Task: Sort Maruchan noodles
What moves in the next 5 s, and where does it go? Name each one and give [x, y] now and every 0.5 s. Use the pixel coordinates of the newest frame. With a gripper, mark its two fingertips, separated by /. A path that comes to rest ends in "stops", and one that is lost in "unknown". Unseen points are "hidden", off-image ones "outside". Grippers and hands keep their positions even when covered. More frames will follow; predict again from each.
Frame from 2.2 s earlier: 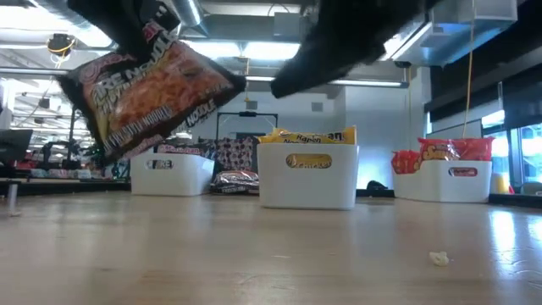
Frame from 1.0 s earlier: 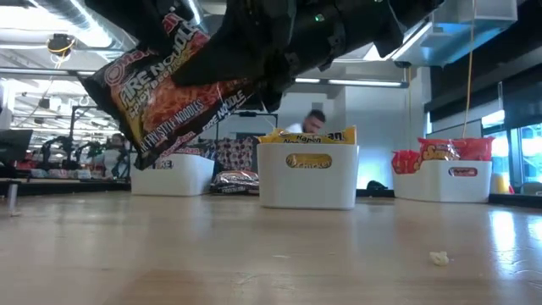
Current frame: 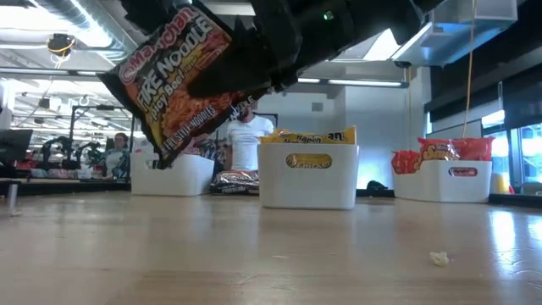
black Maruchan Fire Noodle packet: [182, 83] [179, 74] [176, 65] [174, 57] [176, 53] [177, 54] [178, 60] [179, 66] [181, 83] [176, 121] [168, 145]
robot's left gripper: [178, 43]/[163, 22] [176, 59]/[155, 35] [161, 60]/[135, 34] [180, 59]/[161, 37] [187, 63]/[172, 45] [186, 60]/[176, 47] [176, 61]/[167, 52] [180, 70]/[177, 66] [185, 75]/[183, 75] [178, 121]/[176, 122] [170, 144]/[168, 145]
robot's right gripper: [190, 85]/[197, 88] [187, 75]/[195, 80] [185, 69]/[193, 74] [178, 52]/[187, 60] [176, 44]/[185, 51] [175, 44]/[186, 52] [216, 44]/[230, 59] [336, 85]/[323, 91] [378, 65]/[366, 73] [375, 71]/[367, 76] [375, 72]/[368, 76]

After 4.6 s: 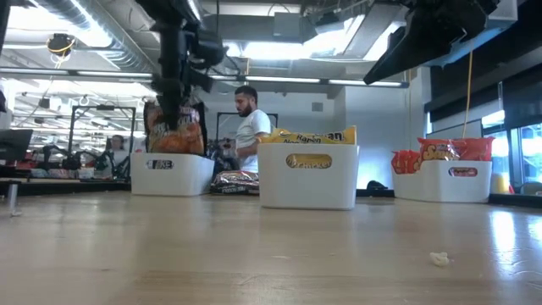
black Maruchan Fire Noodle packet: [174, 130] [167, 148] [169, 150] [171, 164] [170, 165] [170, 165] stops
black Maruchan Fire Noodle packet: [236, 183] [236, 183] [236, 183] [236, 183] [236, 183] [236, 183] [236, 183] [236, 183] [236, 183] [235, 184] [223, 184]
robot's left gripper: [175, 128]/[173, 128] [169, 144]/[166, 145] [171, 147]/[169, 148] [176, 158]/[173, 160] [179, 157]/[175, 160] [180, 137]/[176, 141] [232, 105]/[232, 102] [248, 127]/[256, 129] [243, 161]/[252, 164] [235, 170]/[241, 175] [227, 175]/[231, 180]
robot's right gripper: [374, 71]/[367, 76] [375, 72]/[368, 76] [375, 72]/[367, 76] [374, 70]/[367, 75] [373, 69]/[366, 74] [371, 65]/[364, 72] [370, 63]/[363, 71] [376, 79]/[369, 85] [378, 85]/[371, 88] stops

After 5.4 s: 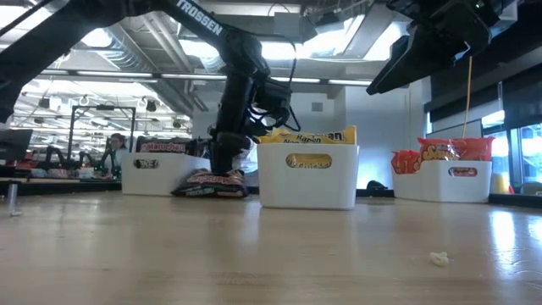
black Maruchan Fire Noodle packet: [212, 184] [206, 185] [208, 185] [183, 186] [139, 188] [141, 191] [185, 194] [202, 195] [196, 196] [190, 197] [205, 199]
robot's left gripper: [211, 173]/[214, 178] [227, 132]/[228, 135] [216, 165]/[212, 173] [195, 174]/[190, 180] [177, 141]/[166, 140] [137, 174]/[128, 183] [168, 172]/[161, 163] [176, 181]/[168, 182] [145, 213]/[121, 213] [160, 199]/[142, 199] [178, 181]/[160, 175]
robot's right gripper: [377, 85]/[370, 87] [378, 85]/[370, 87] [377, 83]/[369, 86] [378, 82]/[368, 85] [370, 46]/[359, 68] [313, 46]/[294, 84] [260, 146]/[258, 151] [313, 198]/[307, 174] [345, 156]/[346, 146] [305, 124]/[316, 166] [298, 161]/[327, 219]

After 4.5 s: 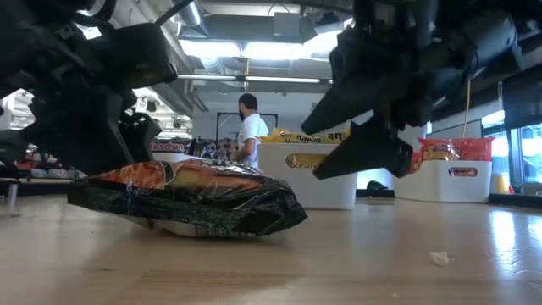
black Maruchan Fire Noodle packet: [190, 197] [205, 199] [219, 201] [247, 194] [272, 182] [277, 159] [274, 131] [263, 117] [261, 114] [246, 92] [241, 83]
robot's left gripper: [160, 199]/[142, 199] [178, 181]/[160, 175] [181, 202]/[166, 204] [209, 218]/[200, 221] [219, 208]/[214, 212] [165, 155]/[136, 143] [212, 74]/[199, 50] [224, 63]/[211, 32] [232, 101]/[217, 66] [238, 100]/[222, 63] [236, 95]/[227, 74]
robot's right gripper: [305, 124]/[316, 166] [298, 161]/[327, 219] [262, 157]/[298, 217] [242, 138]/[274, 198] [248, 149]/[265, 182] [262, 112]/[265, 135] [264, 89]/[261, 99] [250, 79]/[249, 85] [250, 79]/[249, 83] [231, 48]/[234, 55] [231, 47]/[234, 55]

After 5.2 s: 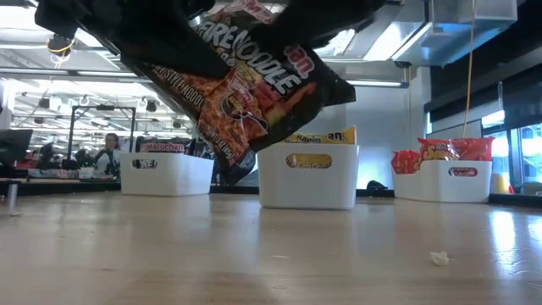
black Maruchan Fire Noodle packet: [242, 83] [267, 19] [292, 5] [270, 5] [260, 8] [266, 11] [264, 8] [264, 9] [263, 9] [263, 10] [271, 19]
robot's left gripper: [237, 94]/[227, 73] [262, 31]/[248, 4] outside outside outside outside outside outside [264, 3]/outside outside outside
robot's right gripper: [254, 38]/[253, 48] [395, 89]/[376, 97] [377, 38]/[355, 63] outside/[379, 2] outside/[319, 20] outside outside outside outside outside outside/[267, 9]

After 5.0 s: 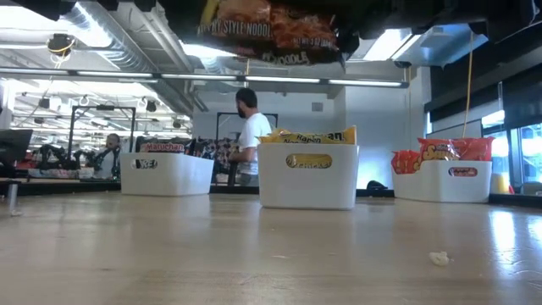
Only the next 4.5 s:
black Maruchan Fire Noodle packet: [271, 19] [288, 51] [284, 50] [282, 52] [280, 52] [269, 57] [246, 64] [180, 66] [159, 84] [156, 111]
robot's left gripper: outside outside [272, 9]/outside [283, 61]/[274, 25] [265, 94]/[256, 73] [261, 95]/[255, 81] [233, 100]/[223, 90] [171, 82]/[162, 79] [151, 94]/[145, 94] [151, 117]/[145, 120]
robot's right gripper: outside/[267, 9] [277, 48]/[277, 63] [271, 52]/[272, 68] [270, 52]/[271, 69] [267, 46]/[269, 63] [265, 41]/[267, 59] [270, 3]/[271, 33] [293, 17]/[290, 43] [306, 23]/[297, 50] [307, 29]/[298, 53]

